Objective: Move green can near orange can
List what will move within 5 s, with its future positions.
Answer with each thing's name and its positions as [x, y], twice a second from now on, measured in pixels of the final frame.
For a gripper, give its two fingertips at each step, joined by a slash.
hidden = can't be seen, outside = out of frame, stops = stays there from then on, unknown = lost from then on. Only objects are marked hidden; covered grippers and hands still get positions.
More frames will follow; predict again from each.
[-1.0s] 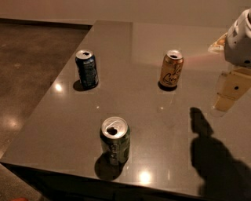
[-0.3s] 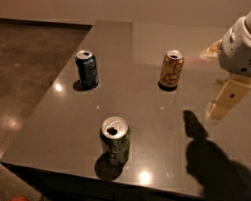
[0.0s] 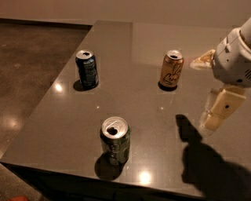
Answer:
green can: [115, 141] [115, 141] [115, 141] [115, 141] [115, 141] [115, 141] [116, 139] [121, 131] [136, 110] [147, 97] [160, 85]
robot gripper: [191, 65]/[202, 133] [166, 77]/[182, 148] [147, 88]/[162, 163] [131, 98]/[142, 177] [121, 103]/[128, 185] [111, 111]/[112, 175] [106, 118]/[104, 160] [110, 114]/[107, 140] [125, 94]/[123, 117] [140, 81]/[135, 101] [154, 69]/[148, 86]

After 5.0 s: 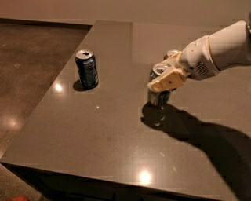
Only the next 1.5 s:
green can: [160, 85] [168, 83] [175, 83] [181, 84]
robot gripper: [154, 69]/[148, 86] [162, 68]/[156, 84] [169, 69]/[163, 83] [175, 69]/[169, 83]

